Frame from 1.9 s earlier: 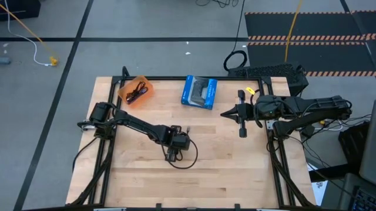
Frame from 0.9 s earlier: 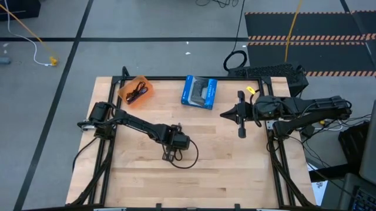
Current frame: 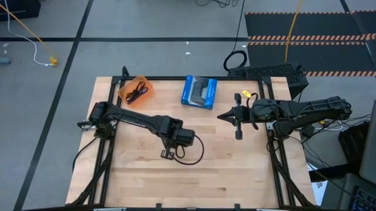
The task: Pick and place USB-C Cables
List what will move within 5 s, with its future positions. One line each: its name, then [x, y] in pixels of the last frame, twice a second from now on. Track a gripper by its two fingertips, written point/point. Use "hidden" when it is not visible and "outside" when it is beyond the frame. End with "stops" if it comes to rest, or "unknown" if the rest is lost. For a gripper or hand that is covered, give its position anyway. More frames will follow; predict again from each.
coiled black USB-C cable: hidden hidden hidden [160, 108] [157, 100] [154, 93] [149, 86] [144, 78] [140, 77] [139, 87] [140, 87]
robot's left gripper: [176, 141]/[175, 143] [172, 136]/[171, 138] [169, 132]/[169, 133] [157, 119]/[157, 121] [154, 116]/[153, 117] [155, 100]/[155, 102] [149, 80]/[149, 81] [144, 79]/[144, 80] [137, 80]/[138, 81] [135, 88]/[136, 89] [136, 88]/[137, 89]

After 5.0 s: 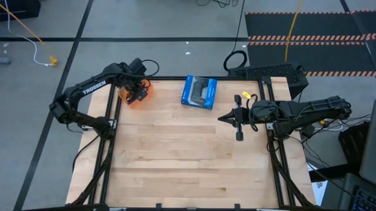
robot's left gripper: [136, 88]/[137, 89] [135, 91]/[135, 92] [134, 93]/[135, 94] [138, 94]/[139, 95] [139, 95]/[140, 96] [138, 94]/[141, 97] [139, 89]/[142, 92] [127, 84]/[132, 87] [128, 87]/[132, 90] [128, 91]/[133, 94] [130, 93]/[132, 94]

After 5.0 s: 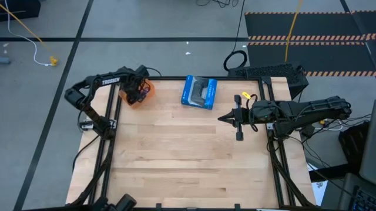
robot's left gripper: [130, 93]/[132, 94] [131, 89]/[132, 89] [136, 87]/[136, 88] [138, 88]/[137, 89] [137, 91]/[137, 92] [136, 87]/[136, 92] [140, 80]/[142, 84] [145, 95]/[145, 95] [154, 108]/[154, 109] [157, 115]/[157, 116] [156, 118]/[156, 118]
robot's right gripper: [218, 119]/[218, 119] [218, 119]/[218, 119] [218, 119]/[218, 119] [218, 119]/[218, 119] [218, 119]/[218, 119] [218, 119]/[218, 119] [218, 119]/[218, 119] [218, 119]/[218, 119] [217, 120]/[217, 120] [224, 119]/[224, 119] [226, 118]/[226, 118]

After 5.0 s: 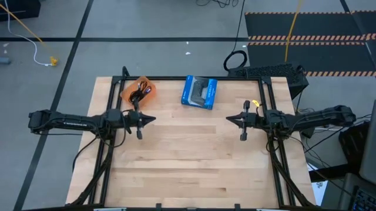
robot's left gripper: [156, 118]/[156, 118] [156, 117]/[156, 117] [153, 113]/[153, 113] [152, 114]/[153, 115] [153, 115]/[153, 115] [155, 118]/[155, 118] [155, 126]/[155, 126] [146, 127]/[146, 127] [143, 124]/[143, 124] [147, 127]/[147, 128] [147, 127]/[147, 128]
robot's right gripper: [226, 118]/[226, 118] [227, 121]/[227, 121] [233, 121]/[233, 121] [238, 122]/[238, 122] stops

